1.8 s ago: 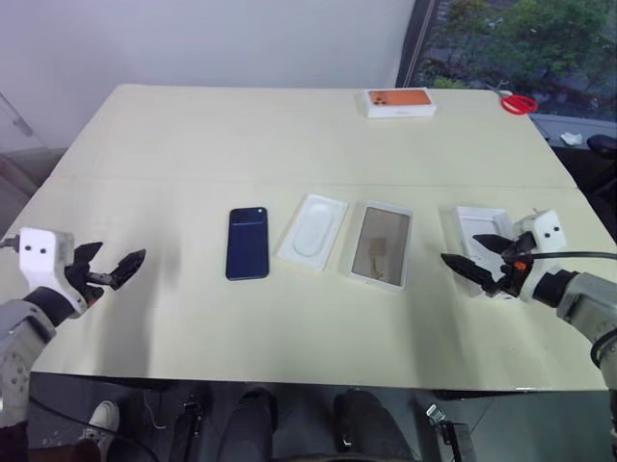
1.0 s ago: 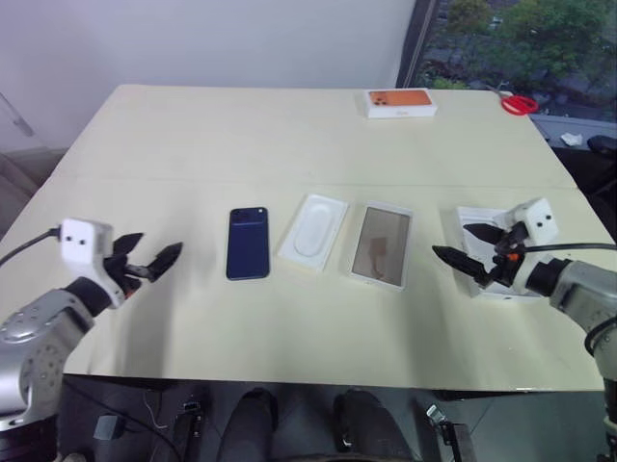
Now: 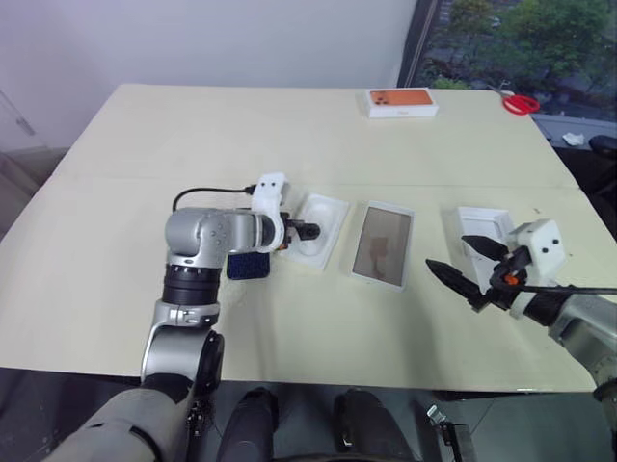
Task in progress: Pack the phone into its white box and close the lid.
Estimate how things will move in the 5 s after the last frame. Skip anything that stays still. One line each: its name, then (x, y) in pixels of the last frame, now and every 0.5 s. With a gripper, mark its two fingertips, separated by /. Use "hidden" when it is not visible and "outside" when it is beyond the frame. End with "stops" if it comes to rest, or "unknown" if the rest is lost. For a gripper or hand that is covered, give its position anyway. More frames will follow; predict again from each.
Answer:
white moulded insert tray: (313, 231) (319, 231) (310, 212) (335, 218) (370, 232) (376, 234) (379, 235) (384, 243) stops
left gripper: (319, 231)/(295, 229) (310, 235)/(303, 236) (297, 216)/(295, 218) (322, 222)/(320, 224) (357, 235)/(355, 238) (365, 236)/(363, 239) (371, 238)/(369, 241) (374, 242)/(372, 244) (390, 231)/(363, 222) (305, 234)/(278, 210) (302, 254)/(279, 222)
right gripper: (425, 260)/(461, 237) (422, 268)/(457, 244) (421, 271)/(456, 246) (424, 271)/(459, 246) (428, 270)/(463, 245) (428, 269)/(463, 245) (430, 274)/(466, 251) (432, 278)/(469, 255) (417, 269)/(454, 245) (387, 233)/(388, 227) (384, 230)/(385, 226)

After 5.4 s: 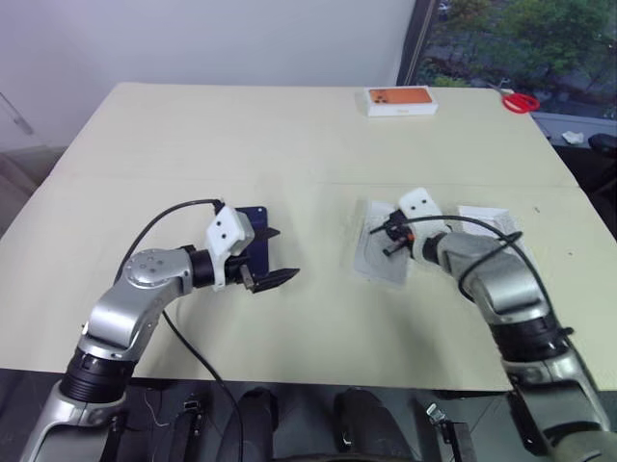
dark blue phone: (248, 244) (248, 244) (248, 244) (248, 244) (248, 243) (247, 243) (248, 240) (249, 235) (262, 233) (328, 223) (365, 225)
white moulded insert tray: (383, 242) (382, 244) (383, 251) (382, 255) (383, 256) stops
white box base with brown interior: (382, 244) (382, 247) (383, 254) (382, 258) (383, 259) stops
left gripper: (300, 269)/(281, 232) (297, 270)/(278, 233) (293, 269)/(273, 232) (264, 253)/(238, 228) (231, 236)/(200, 230) (244, 240)/(218, 240) (257, 243)/(237, 248) (265, 247)/(253, 252) (276, 252)/(272, 255) (337, 248)/(333, 251) (370, 250)/(366, 253)
right gripper: (382, 228)/(384, 224) (382, 259)/(384, 255) (376, 271)/(378, 268) (345, 256)/(347, 253) (294, 246)/(296, 244) (274, 258)/(276, 256) (262, 265)/(264, 262) (264, 264)/(266, 261) (292, 255)/(294, 253) (366, 243)/(368, 240) (424, 240)/(426, 237)

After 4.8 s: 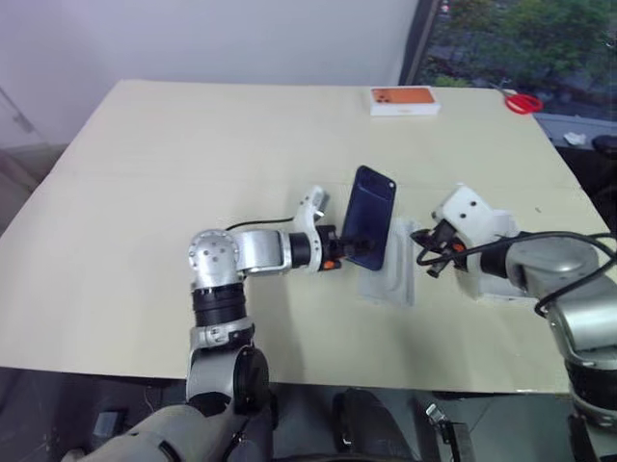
dark blue phone: (368, 218) (361, 236) (374, 245) (383, 252) (392, 260) (388, 259) (388, 259) stops
left gripper: (373, 245)/(369, 248) (365, 257)/(362, 260) (384, 255)/(374, 260) (400, 251)/(382, 259) (415, 246)/(390, 257) (363, 229)/(339, 231) (317, 253)/(293, 233) (315, 264)/(296, 235) (318, 265)/(301, 240) (331, 271)/(322, 256) (345, 276)/(343, 272)
right gripper: (410, 236)/(412, 233) (444, 246)/(446, 244) (440, 247)/(442, 244) (435, 250)/(436, 247) (429, 252)/(431, 249) (421, 244)/(423, 242) (384, 248)/(386, 245) (363, 246)/(365, 243) (380, 249)/(382, 246) (407, 259)/(409, 256) (435, 269)/(437, 266)

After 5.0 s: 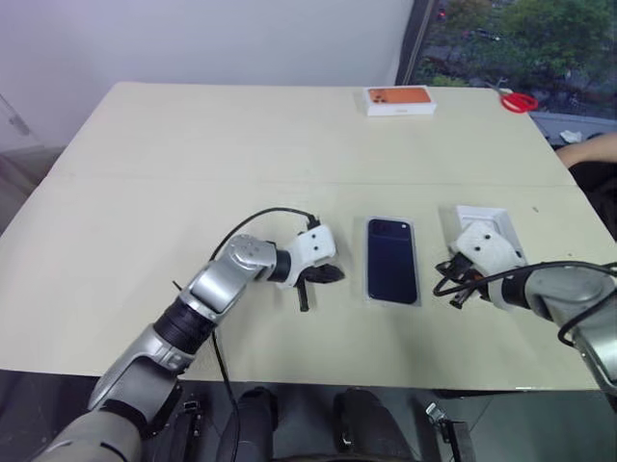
dark blue phone: (392, 261) (398, 262) (407, 262) (412, 263) stops
white box base with brown interior: (392, 263) (398, 264) (407, 264) (412, 265) stops
white box lid with blue phone picture: (495, 252) (495, 252) (495, 252) (495, 252) (495, 252) (496, 251) (499, 249) (442, 200) (342, 226) (371, 248) (401, 251)
left gripper: (345, 276)/(343, 272) (370, 279)/(368, 275) (379, 277)/(377, 273) (385, 281)/(383, 277) (370, 278)/(368, 275) (351, 275)/(349, 272) (335, 271)/(334, 269) (319, 257)/(317, 254) (305, 240)/(303, 237) (348, 241)/(346, 239) (390, 245)/(389, 243)
right gripper: (435, 269)/(437, 266) (428, 281)/(430, 278) (436, 285)/(438, 282) (443, 284)/(444, 281) (447, 276)/(449, 275) (453, 268)/(455, 269) (460, 256)/(463, 259) (415, 207)/(418, 210) (328, 223)/(332, 227) (364, 233)/(374, 240) (417, 198)/(453, 220)

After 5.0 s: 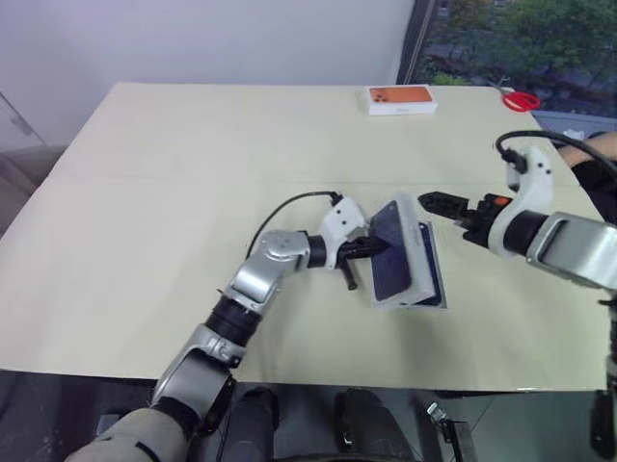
white box lid with blue phone picture: (401, 251) (403, 266) (403, 266) (411, 264) (416, 258) (418, 258) (417, 264) (416, 264) (416, 258) stops
left gripper: (390, 245)/(389, 243) (360, 239)/(358, 236) (347, 268)/(345, 265) (373, 255)/(371, 252) (381, 244)/(379, 241) (384, 242)/(382, 239) (383, 248)/(381, 245) (384, 245)/(382, 242) (385, 237)/(383, 234) (388, 237)/(386, 235) (387, 203)/(385, 200)
right gripper: (417, 198)/(453, 220) (447, 227)/(451, 231) (447, 242)/(449, 239) (436, 256)/(438, 252) (439, 252)/(441, 249) (438, 252)/(440, 249) (439, 254)/(441, 252) (437, 250)/(439, 247) (441, 246)/(443, 243) (435, 245)/(437, 243) (449, 248)/(451, 245)

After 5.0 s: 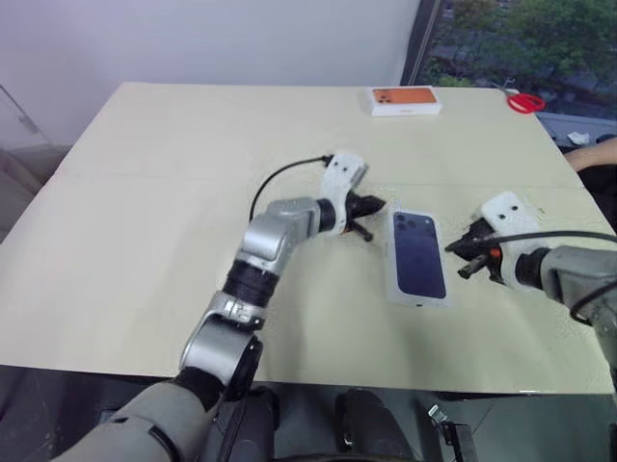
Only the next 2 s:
left gripper: (387, 203)/(385, 200) (401, 229)/(399, 226) (346, 202)/(344, 199) (225, 221)/(223, 218) (183, 234)/(181, 231)
right gripper: (449, 248)/(451, 245) (432, 287)/(434, 284) (433, 247)/(435, 244) (424, 213)/(426, 210) (417, 219)/(419, 217)

